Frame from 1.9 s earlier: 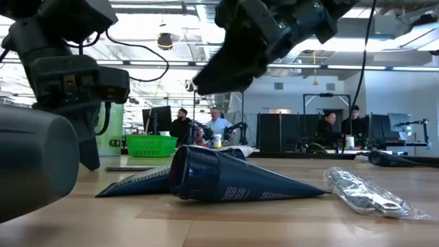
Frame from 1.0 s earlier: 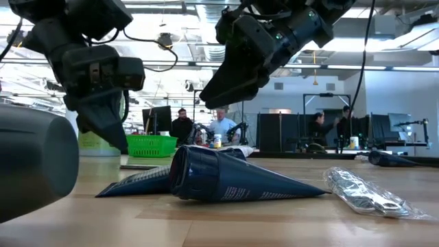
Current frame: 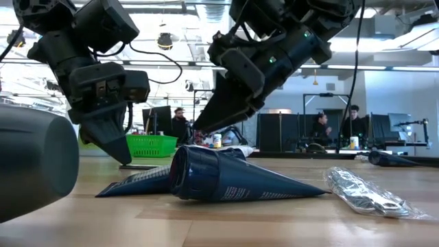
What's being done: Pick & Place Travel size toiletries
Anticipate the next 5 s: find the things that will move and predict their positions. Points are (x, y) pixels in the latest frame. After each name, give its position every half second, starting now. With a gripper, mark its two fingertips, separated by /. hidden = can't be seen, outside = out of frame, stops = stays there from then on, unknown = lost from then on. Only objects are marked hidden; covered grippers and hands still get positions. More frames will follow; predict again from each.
plastic-wrapped dark comb: (148, 167) (154, 167) (150, 167) (153, 167) (158, 167) (158, 167) (162, 166) stops
robot's left gripper: (127, 164)/(127, 163) (123, 179)/(123, 179) (142, 148)/(142, 148) (134, 162)/(134, 162) (130, 172)/(130, 172) (142, 152)/(142, 152) (139, 169)/(139, 169) (139, 168)/(139, 168) (146, 160)/(146, 160) (143, 168)/(143, 168) (149, 158)/(149, 158)
robot's right gripper: (195, 128)/(202, 132) (194, 128)/(203, 134) (196, 129)/(205, 136) (196, 130)/(205, 137) (197, 139)/(206, 148) (197, 141)/(209, 150) (198, 141)/(209, 151) (198, 158)/(213, 169) (190, 146)/(203, 157) (192, 147)/(205, 157) (194, 149)/(208, 159)

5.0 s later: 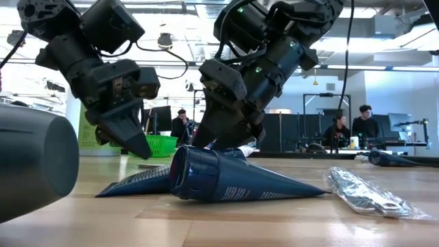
plastic-wrapped dark comb: (165, 166) (165, 166) (164, 166) (164, 166) (170, 161) (170, 161) (170, 161) (170, 161) (171, 161) (171, 161) (177, 134)
robot's left gripper: (149, 158)/(149, 158) (145, 164)/(145, 163) (150, 153)/(150, 152) (148, 155)/(148, 155) (141, 170)/(141, 170) (140, 172)/(140, 171) (139, 172)/(139, 172) (140, 172)/(140, 172) (140, 172)/(140, 172) (141, 171)/(141, 171) (143, 169)/(143, 169)
robot's right gripper: (194, 149)/(208, 159) (193, 148)/(207, 158) (193, 148)/(207, 158) (192, 147)/(206, 158) (190, 145)/(204, 156) (188, 144)/(201, 157) (185, 141)/(198, 156) (188, 145)/(201, 158) (188, 152)/(202, 163) (179, 158)/(192, 169) (199, 170)/(200, 171)

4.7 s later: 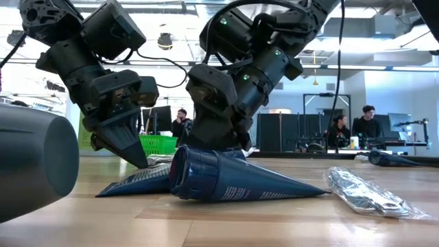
plastic-wrapped dark comb: (171, 161) (181, 115) (197, 61) (224, 9) hidden hidden hidden hidden hidden hidden hidden
robot's left gripper: (141, 171)/(141, 171) (153, 146)/(153, 146) (171, 34)/(171, 34) outside outside outside outside outside outside outside outside
robot's right gripper: (184, 162)/(194, 170) (207, 160)/(207, 160) (196, 67)/(196, 67) outside outside outside outside outside outside outside outside

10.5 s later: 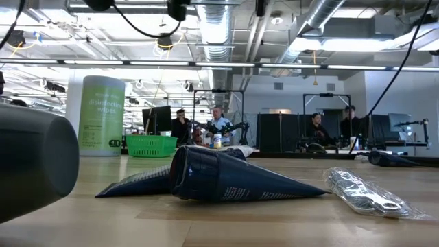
plastic-wrapped dark comb: hidden hidden hidden hidden hidden hidden hidden (202, 41) (183, 96) (161, 120) (150, 131)
robot's left gripper: outside outside outside outside outside outside outside (209, 36)/(209, 36) (185, 93)/(185, 93) (165, 118)/(165, 118) (157, 127)/(157, 127)

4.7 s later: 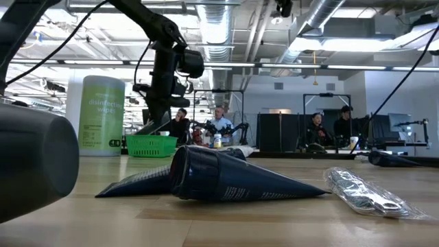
plastic-wrapped dark comb: (151, 129) (149, 132) (150, 145) stops
robot's left gripper: (157, 124)/(157, 124) (152, 130)/(153, 130) (151, 126)/(158, 129) (178, 83)/(185, 83) (202, 44)/(208, 40) (199, 19)/(205, 10) outside outside outside outside outside
robot's right gripper: outside outside outside outside outside outside (383, 20)/(375, 41) (383, 86)/(369, 92) (400, 136)/(382, 136) (403, 150)/(381, 147) (399, 163)/(379, 159)

